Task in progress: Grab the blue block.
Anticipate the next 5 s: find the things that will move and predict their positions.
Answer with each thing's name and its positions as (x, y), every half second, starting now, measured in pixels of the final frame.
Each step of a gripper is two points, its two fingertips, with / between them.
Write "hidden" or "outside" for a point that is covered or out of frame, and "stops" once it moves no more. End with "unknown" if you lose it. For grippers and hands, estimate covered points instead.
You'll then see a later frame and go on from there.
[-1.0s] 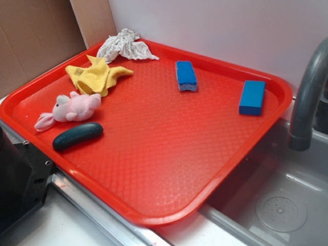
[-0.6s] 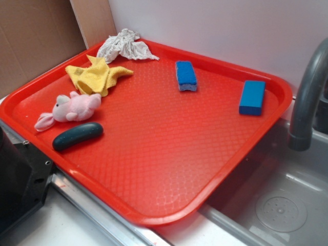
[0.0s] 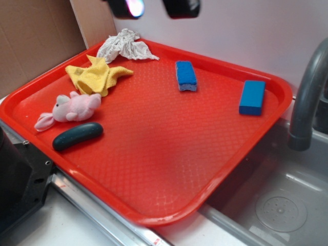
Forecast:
blue rectangular block: (252, 97) (252, 97) (252, 97) (252, 97) (252, 97) (251, 98) (219, 108) (206, 111) (206, 111) (204, 111) (193, 113)
robot's right gripper: (132, 13)/(175, 9) (151, 12)/(194, 8) (214, 55)/(263, 58) (216, 80)/(261, 81) (215, 89)/(258, 90) (214, 99)/(257, 98) (194, 106)/(222, 109) (196, 62)/(214, 65) (209, 62)/(248, 65) (189, 91)/(229, 97) (173, 124)/(205, 131)

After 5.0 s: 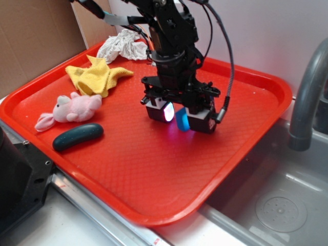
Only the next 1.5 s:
blue rectangular block: (193, 113) (186, 110) (156, 55) (66, 10)
robot's right gripper: (173, 124)/(205, 131) (172, 131)/(194, 136) (161, 55)/(183, 59) outside

